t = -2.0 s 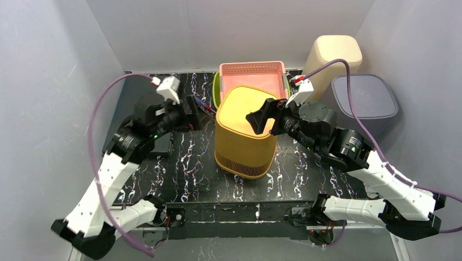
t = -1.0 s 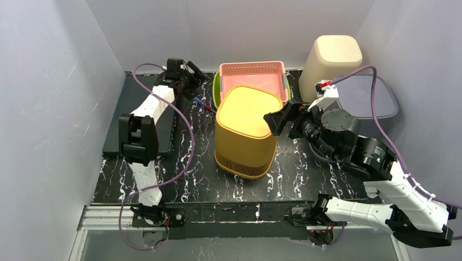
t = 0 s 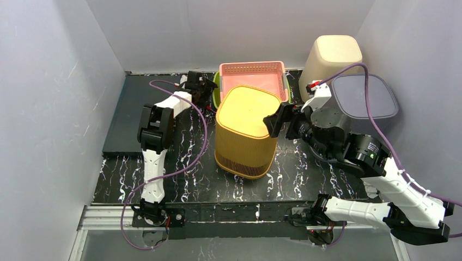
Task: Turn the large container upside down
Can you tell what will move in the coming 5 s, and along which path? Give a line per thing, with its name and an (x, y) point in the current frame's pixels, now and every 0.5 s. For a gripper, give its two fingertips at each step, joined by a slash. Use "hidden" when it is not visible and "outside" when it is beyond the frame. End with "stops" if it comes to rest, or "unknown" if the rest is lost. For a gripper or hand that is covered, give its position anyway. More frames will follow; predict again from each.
yellow bin: (246, 132) (247, 132) (248, 133) (248, 134) (248, 136) (253, 142) (256, 147) (257, 148) (259, 147) (268, 138) (276, 128)
pink perforated basket: (253, 85) (247, 85) (238, 87) (233, 88) (229, 90) (222, 100) (216, 109) (214, 112) (212, 115) (211, 119) (211, 124)
pink perforated basket: hidden hidden (238, 89) (233, 91) (229, 93) (222, 103) (216, 111) (214, 115) (212, 118) (211, 121) (211, 126)
green tray: (252, 92) (245, 93) (236, 94) (233, 96) (229, 97) (222, 107) (216, 115) (213, 118) (210, 122) (208, 126) (207, 131)
blue and red screwdriver: (208, 107) (206, 111) hidden hidden hidden hidden hidden hidden hidden hidden (178, 122)
robot's left gripper: (208, 102)/(215, 88) (199, 111)/(208, 97) (189, 115)/(203, 104) (192, 123)/(207, 114) (191, 126)/(204, 118) (179, 138)/(192, 132) (176, 146)/(188, 138) (183, 157)/(194, 148) (185, 163)/(195, 153) (188, 169)/(198, 159) (195, 176)/(205, 166)
robot's right gripper: (265, 118)/(288, 116) (263, 120)/(286, 117) (263, 121)/(286, 118) (261, 123)/(284, 119) (261, 123)/(284, 119) (242, 128)/(265, 118) (241, 134)/(260, 118) (248, 145)/(261, 122) (248, 158)/(255, 133) (260, 143)/(270, 120) (265, 130)/(281, 109)

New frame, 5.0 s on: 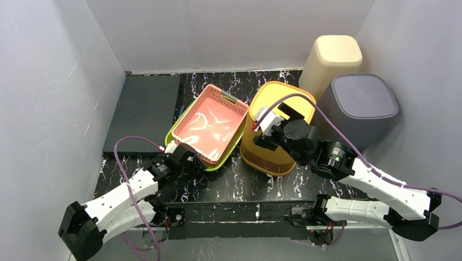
yellow bin: (276, 128) (277, 128) (278, 127) (276, 114) (274, 100) (273, 91) (273, 87) (274, 86) (282, 77) stops
robot's left gripper: (195, 176)/(205, 166) (192, 179)/(204, 169) (179, 174)/(194, 165) (170, 166)/(188, 158) (172, 157)/(193, 150) (170, 155)/(191, 148) (165, 155)/(188, 147) stops
robot's right gripper: (265, 129)/(281, 109) (249, 146)/(264, 127) (271, 161)/(292, 151) (286, 140)/(309, 132) (285, 123)/(305, 112) (290, 105)/(309, 96) (263, 89)/(285, 80) (248, 91)/(266, 76) (267, 76)/(282, 61) (263, 75)/(274, 56) (257, 73)/(272, 56)

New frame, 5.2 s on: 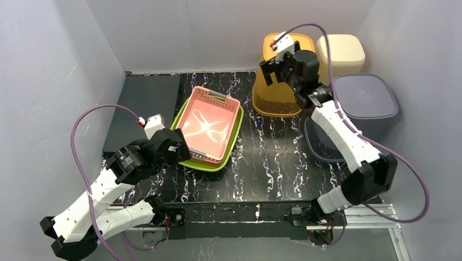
pink perforated basket: (209, 124) (209, 124) (209, 124) (209, 124) (209, 124) (206, 126) (206, 127) (206, 127) (206, 127) (207, 127) (218, 131)
pink perforated basket: (209, 127) (209, 127) (209, 127) (209, 127) (209, 127) (206, 128) (206, 128) (206, 128) (206, 128) (207, 129) (218, 133)
green tray: (206, 131) (206, 131) (206, 131) (206, 131) (206, 131) (205, 132) (205, 132) (205, 132) (205, 132) (206, 133) (216, 138)
robot's left gripper: (165, 158)/(188, 150) (165, 158)/(188, 150) (164, 159)/(187, 151) (163, 161)/(186, 153) (162, 143)/(184, 134) (173, 136)/(188, 133) (165, 133)/(182, 130) (181, 145)/(186, 144) (169, 132)/(182, 129) (174, 142)/(180, 141) (189, 153)/(191, 153)
robot's right gripper: (264, 69)/(285, 57) (272, 90)/(292, 88) (276, 91)/(293, 79) (273, 95)/(290, 83) (247, 125)/(263, 119) (245, 137)/(260, 136) (242, 140)/(258, 139) (236, 146)/(252, 147) (236, 148)/(252, 149) (236, 148)/(252, 150) (242, 141)/(260, 144)

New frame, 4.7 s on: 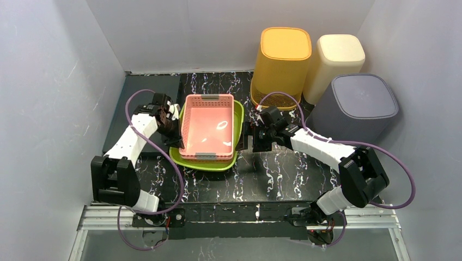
pink perforated basket: (208, 127) (227, 135) (254, 140) (254, 134) (248, 121) (229, 106) (223, 97) stops
pink perforated basket: (208, 129) (227, 136) (254, 142) stops
green tray: (207, 134) (224, 141) (251, 146) stops
robot's left gripper: (182, 148)/(183, 148) (203, 157)/(204, 157) (230, 163)/(231, 162) (229, 160)/(231, 159) (227, 150)/(228, 149) (219, 137)/(220, 137) (215, 134)/(216, 133) (218, 136)/(219, 134) stops
robot's right gripper: (237, 148)/(253, 150) (255, 123)/(273, 128) (274, 118)/(293, 126) (268, 124)/(287, 130) (278, 106)/(295, 111) (253, 115)/(266, 112) (234, 127)/(244, 124) (232, 122)/(239, 120) (230, 116)/(234, 116) (228, 116)/(231, 116) (229, 112)/(231, 112)

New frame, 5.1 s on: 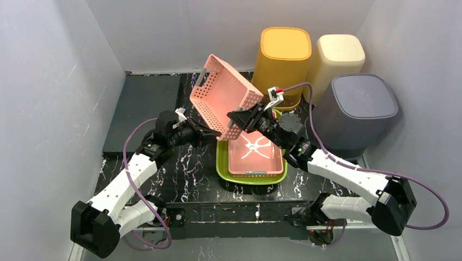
pink perforated basket: (226, 97) (221, 109) (213, 118) (206, 125) (200, 135) (195, 146) (194, 150) stops
pink perforated basket: (255, 143) (255, 143) (255, 143) (255, 143) (255, 143) (256, 143) (257, 142) (258, 141) (261, 141) stops
green tray: (252, 146) (252, 146) (252, 146) (252, 146) (252, 145) (254, 145) (255, 144) (256, 144) (259, 143) stops
robot's left gripper: (221, 135)/(221, 133) (217, 144)/(222, 133) (199, 153)/(208, 140) (154, 157)/(171, 141) (139, 161)/(155, 143) (140, 157)/(152, 137) (142, 158)/(153, 138) (146, 160)/(156, 141) (147, 161)/(157, 142) (148, 162)/(158, 143) (155, 165)/(165, 147)
robot's right gripper: (228, 113)/(230, 113) (220, 116)/(223, 115) (210, 121)/(213, 119) (202, 128)/(205, 125) (194, 142)/(196, 138) (190, 173)/(190, 169) (193, 188)/(194, 179) (188, 192)/(194, 172) (189, 193)/(195, 174) (190, 194)/(196, 174) (208, 139)/(226, 129)

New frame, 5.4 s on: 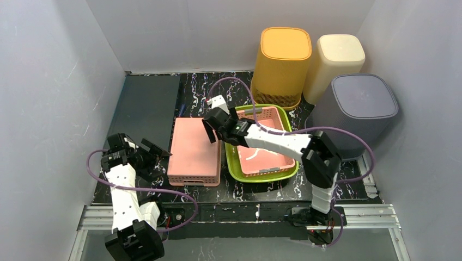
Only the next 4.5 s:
pink perforated basket: (195, 151) (200, 152) (205, 154) (205, 154) (205, 154) (205, 141) (205, 120) (207, 109) (213, 101) (217, 97)
robot's right gripper: (214, 133)/(231, 126) (221, 133)/(238, 127) (225, 133)/(243, 130) (212, 144)/(227, 132) (205, 188)/(206, 166) (198, 165)/(201, 145) (198, 140)/(206, 124) (197, 125)/(209, 112) (202, 116)/(215, 107) (201, 104)/(216, 101)

